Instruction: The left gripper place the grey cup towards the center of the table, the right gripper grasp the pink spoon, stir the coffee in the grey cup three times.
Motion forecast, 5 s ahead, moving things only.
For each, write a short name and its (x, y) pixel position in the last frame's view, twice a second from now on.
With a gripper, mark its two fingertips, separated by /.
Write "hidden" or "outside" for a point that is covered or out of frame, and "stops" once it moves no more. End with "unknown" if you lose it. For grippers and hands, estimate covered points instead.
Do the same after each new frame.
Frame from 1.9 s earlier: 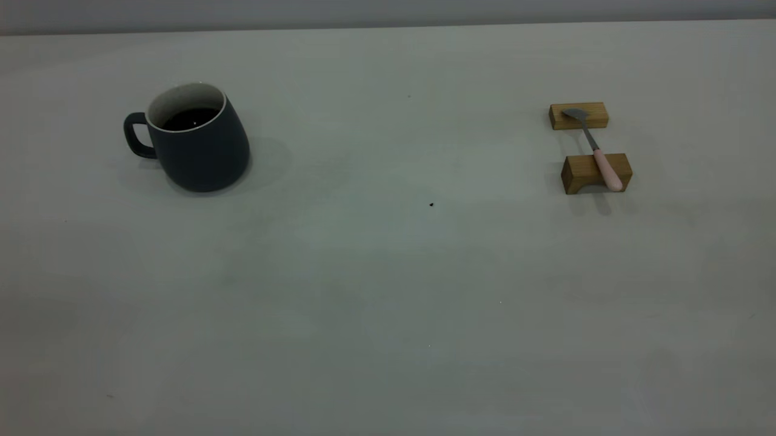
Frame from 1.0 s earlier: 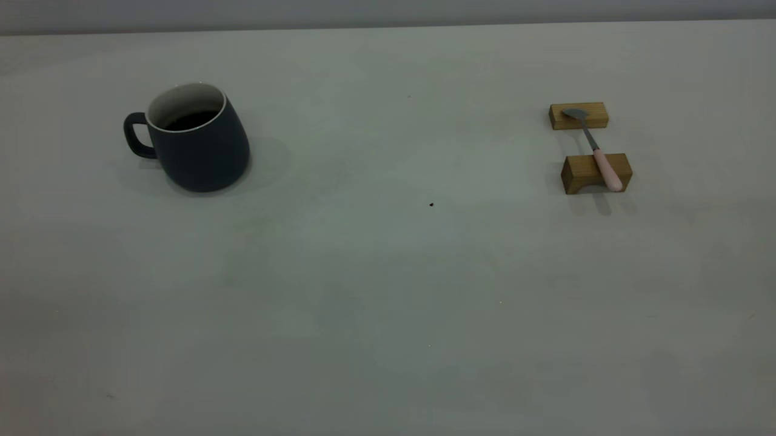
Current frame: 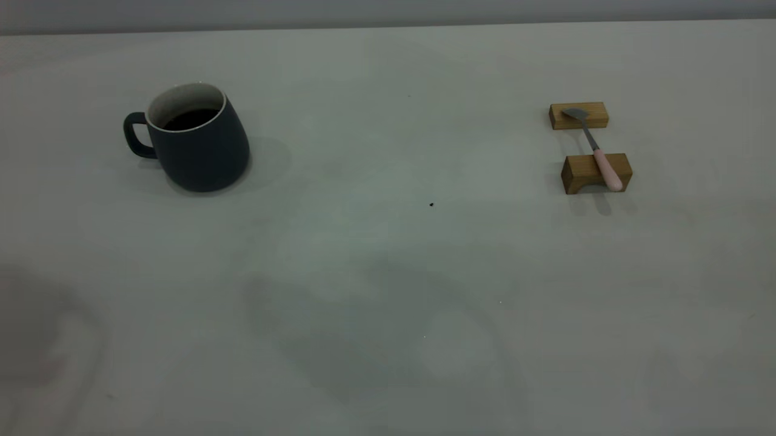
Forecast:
dark grey cup: (194, 137) (194, 137) (194, 137) (206, 138) (218, 139) (274, 152) (327, 166) (362, 171) stops
robot's left gripper: outside outside (50, 72)/(62, 115) (129, 85)/(127, 128) (163, 108)/(159, 127) (224, 118)/(220, 135) (284, 129)/(280, 146) (322, 131)/(319, 148) (324, 113)/(313, 160) outside outside

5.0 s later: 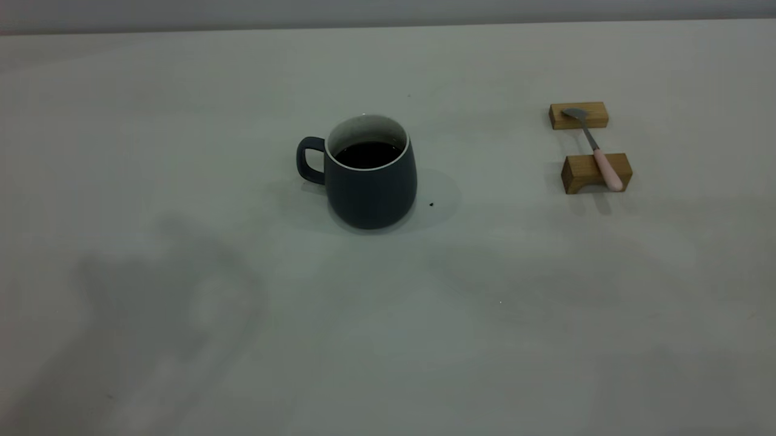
robot's right gripper: outside outside outside outside outside outside outside outside (664, 158)/(725, 146) (607, 174)/(657, 158) (594, 182)/(638, 164)

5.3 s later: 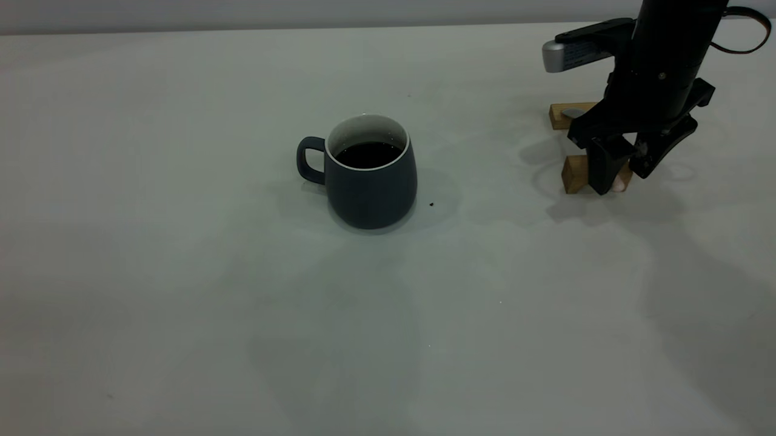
pink-handled spoon: (597, 151) (582, 151) (582, 141) (510, 59) (389, 19) (343, 45) (349, 87) (355, 120) (375, 129) (380, 128) (350, 108)
arched wooden block: (597, 173) (582, 173) stops
robot's right gripper: (597, 186)/(637, 170) (599, 182)/(624, 173) (605, 174)/(615, 171) (566, 98)/(579, 100) outside outside (307, 49)/(307, 60) (325, 73)/(324, 84) (332, 82)/(331, 91) (352, 86)/(351, 95) (329, 60)/(329, 71)

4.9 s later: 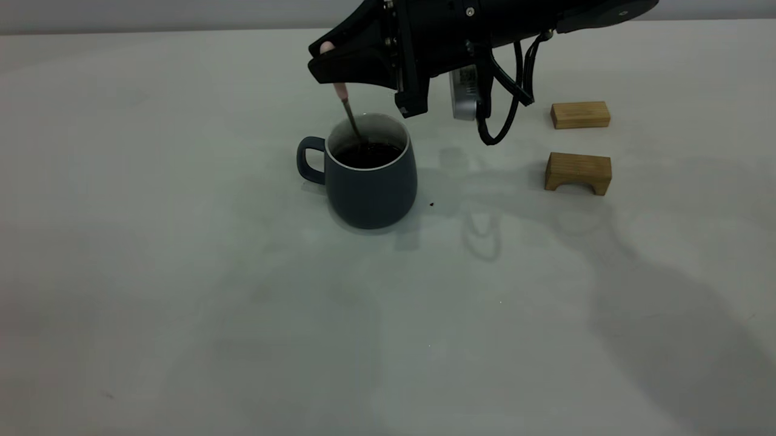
pink-handled spoon: (347, 104) (369, 127) (358, 117) (369, 146) (350, 159) (339, 137) stops
robot's right gripper: (321, 59)/(320, 70) (345, 86)/(344, 95) (335, 61)/(335, 71) (352, 110)/(354, 120) (351, 113)/(364, 151) (392, 30)/(441, 89) outside outside stops

